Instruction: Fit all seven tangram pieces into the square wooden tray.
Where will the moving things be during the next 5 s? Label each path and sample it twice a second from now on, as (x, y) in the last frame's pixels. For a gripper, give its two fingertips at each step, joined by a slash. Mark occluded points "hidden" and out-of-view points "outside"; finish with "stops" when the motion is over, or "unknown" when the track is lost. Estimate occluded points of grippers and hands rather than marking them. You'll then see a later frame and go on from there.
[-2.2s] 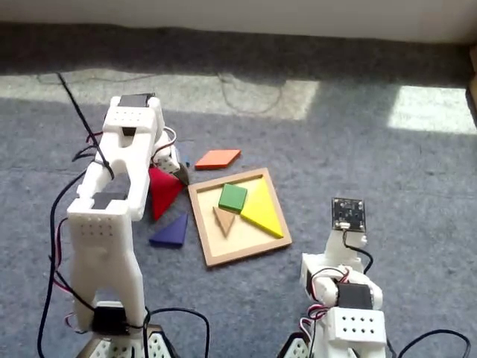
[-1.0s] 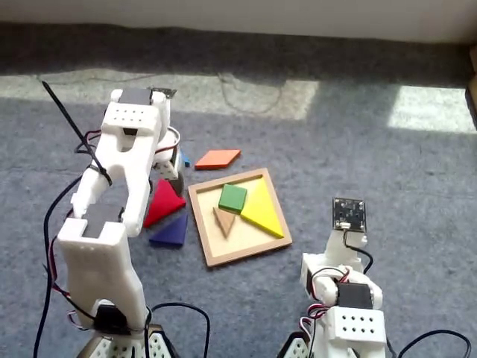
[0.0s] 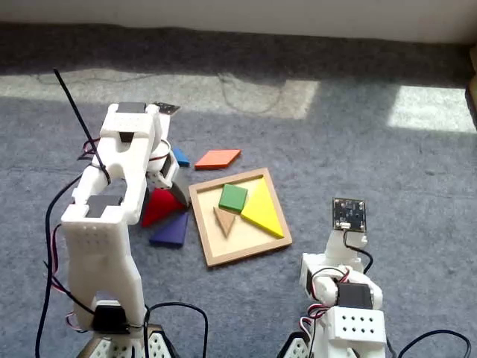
large red triangle: (162, 201) (158, 195) (157, 206) (154, 208) (154, 208) (153, 201) (152, 194) (157, 178) hidden hidden (243, 224)
left gripper: (145, 201)/(187, 207) (149, 189)/(171, 196) (158, 200)/(177, 210) (134, 212)/(182, 225) (130, 211)/(176, 220) (137, 205)/(171, 213) (145, 199)/(166, 205) (158, 185)/(173, 192) (203, 211)/(216, 220) (223, 227)/(235, 239) (226, 232)/(239, 245)

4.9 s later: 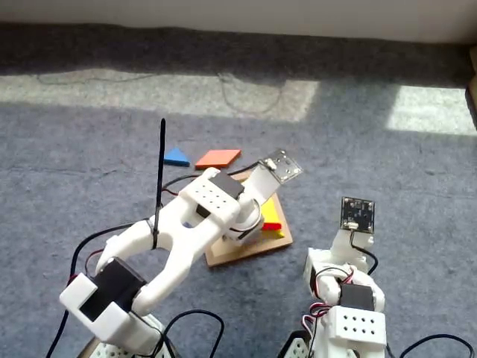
large red triangle: (242, 222) (245, 232) (246, 244) (243, 241) (242, 238) (241, 236) (241, 234) (240, 232) (241, 231) (248, 235) (250, 236)
left gripper: (226, 230)/(238, 244) (229, 236)/(242, 251) (237, 242)/(251, 255) (235, 243)/(249, 257) (233, 240)/(248, 254) (232, 236)/(247, 250) (227, 231)/(244, 245) (220, 221)/(238, 232) (208, 228)/(220, 234) (217, 238)/(227, 243) (211, 232)/(222, 236)

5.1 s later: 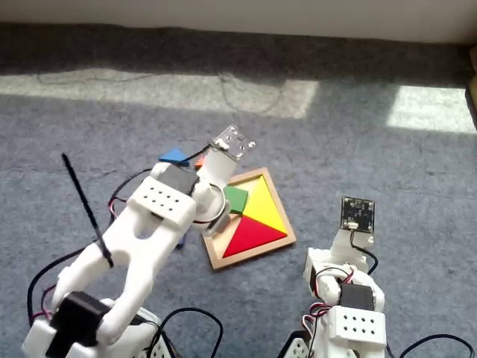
small brown triangle: (225, 222) (222, 225) (217, 230) (217, 232) (217, 230) (219, 228) (221, 226) (223, 225) (221, 223) (220, 221) (224, 214)
left gripper: (209, 230)/(220, 234) (218, 223)/(227, 227) (223, 225)/(230, 230) (222, 226)/(230, 231) (214, 233)/(221, 239) (216, 226)/(224, 231) (218, 219)/(226, 224) (221, 212)/(229, 216) (213, 223)/(221, 228) (206, 231)/(214, 236) (205, 223)/(212, 229)

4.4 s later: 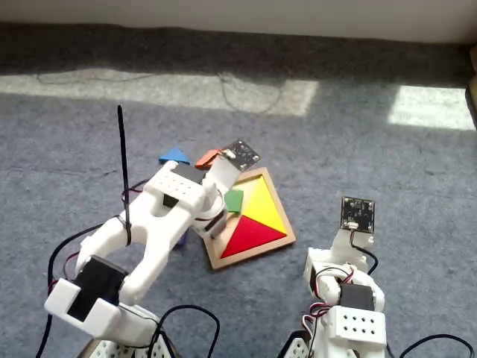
large red triangle: (249, 236) (247, 234) (245, 232) (241, 228) stops
small brown triangle: (220, 222) (223, 215) (226, 208) (218, 193) (212, 185) (217, 192) (224, 203) stops
green square: (232, 201) (236, 198) (239, 195) (239, 190) stops
square wooden tray: (242, 218) (242, 216) (241, 213) (239, 209) stops
left gripper: (206, 233)/(215, 238) (205, 225)/(212, 230) (203, 217)/(210, 223) (196, 201)/(203, 207) (194, 184)/(202, 189) (199, 186)/(208, 191) (206, 198)/(215, 203) (186, 187)/(196, 192) (131, 227)/(142, 231) (153, 243)/(181, 254) (160, 238)/(185, 251)

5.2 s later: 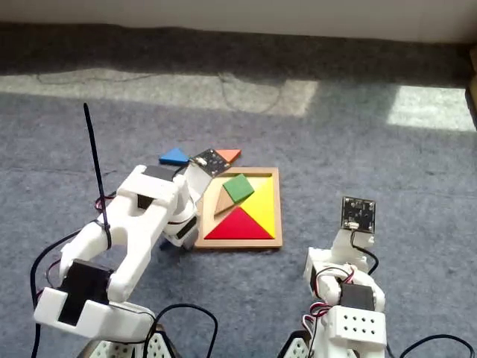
purple triangle: (171, 236) (160, 219) hidden hidden (210, 187) (210, 187) (210, 186) (213, 186) (218, 185) stops
left gripper: (163, 236)/(187, 251) (157, 223)/(171, 232) (178, 190)/(192, 196) (199, 188)/(212, 195) (212, 188)/(225, 196) (211, 186)/(225, 194) (206, 179)/(219, 187) (203, 178)/(214, 183) (194, 175)/(205, 181) (176, 164)/(189, 170) (164, 161)/(192, 169)

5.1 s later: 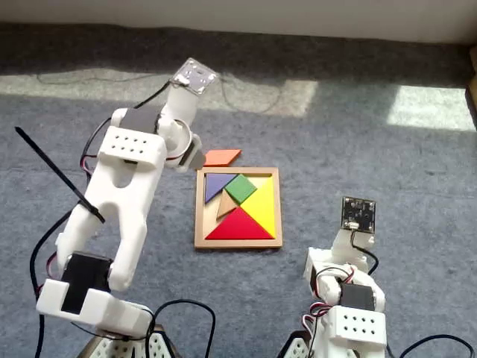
orange parallelogram: (218, 158) (218, 158) (218, 158) (216, 157) (215, 136) (215, 126) (207, 154) (203, 187) (208, 208) (212, 215) (212, 216)
left gripper: (168, 160)/(200, 170) (186, 154)/(210, 170) (205, 147)/(220, 170) (211, 150)/(221, 167) (208, 134)/(218, 150) (208, 129)/(218, 143) (203, 156)/(215, 166) (201, 188)/(215, 196) (206, 209)/(219, 216) (217, 219)/(229, 225) (224, 221)/(236, 227)

